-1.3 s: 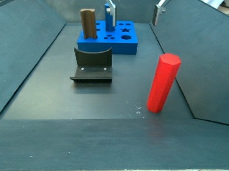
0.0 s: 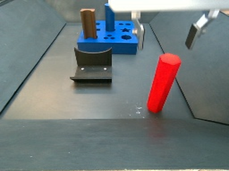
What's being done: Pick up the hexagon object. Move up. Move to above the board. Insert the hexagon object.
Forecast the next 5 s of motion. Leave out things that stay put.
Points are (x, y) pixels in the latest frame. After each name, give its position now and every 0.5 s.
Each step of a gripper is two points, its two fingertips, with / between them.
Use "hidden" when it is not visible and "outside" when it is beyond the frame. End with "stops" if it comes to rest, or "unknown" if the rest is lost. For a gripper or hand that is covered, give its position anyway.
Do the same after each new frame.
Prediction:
red hexagonal peg: (163, 82) (162, 82) (160, 82) (160, 81) (161, 81) (165, 70) (173, 53) (180, 36) (170, 27) (159, 17) (148, 9)
gripper: (143, 48)/(185, 47) (143, 71)/(182, 69) (149, 77)/(173, 76) (152, 76)/(169, 76) (152, 76)/(169, 76) (155, 65)/(173, 65) (163, 45)/(185, 45) (174, 20)/(199, 19) outside outside outside

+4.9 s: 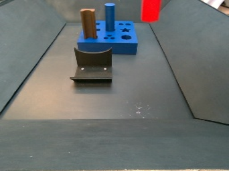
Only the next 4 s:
red hexagonal peg: (151, 10) (140, 4) hidden hidden (135, 9) (132, 14) (129, 19) (127, 20) (127, 22)
gripper: outside outside outside outside outside (124, 1)/(136, 1) (124, 8)/(134, 8) (122, 12)/(133, 11) (121, 19)/(131, 19)

